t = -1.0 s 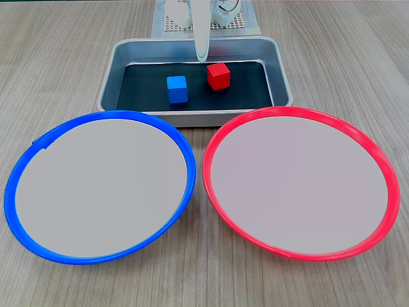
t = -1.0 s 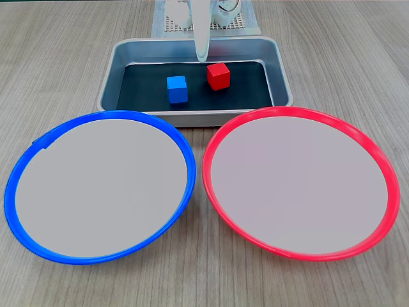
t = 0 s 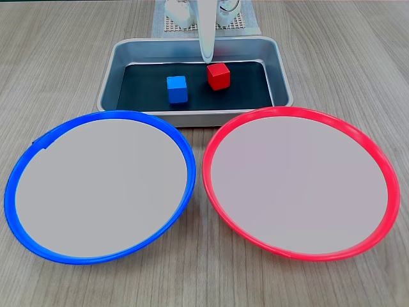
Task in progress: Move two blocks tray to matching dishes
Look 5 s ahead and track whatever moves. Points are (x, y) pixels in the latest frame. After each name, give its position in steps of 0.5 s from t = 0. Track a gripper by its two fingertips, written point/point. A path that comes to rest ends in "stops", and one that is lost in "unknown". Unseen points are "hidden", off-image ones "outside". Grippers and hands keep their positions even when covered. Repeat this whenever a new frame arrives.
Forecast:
red block: (219, 76) (219, 76) (211, 70) (259, 105) (313, 203) stops
blue block: (177, 90) (177, 90) (177, 90) (177, 90) (177, 90) (177, 90) (170, 82) (136, 70) (83, 197) (91, 189) (99, 182)
white robot gripper: (207, 59)/(208, 63) (195, 49)/(210, 52) (206, 62)/(221, 79) (253, 100)/(276, 118) (243, 109)/(258, 114) (167, 61)/(188, 79) (169, 78)/(178, 93) (131, 49)/(137, 62) (74, 96)/(68, 109) (125, 82)/(122, 91) (177, 67)/(177, 73)

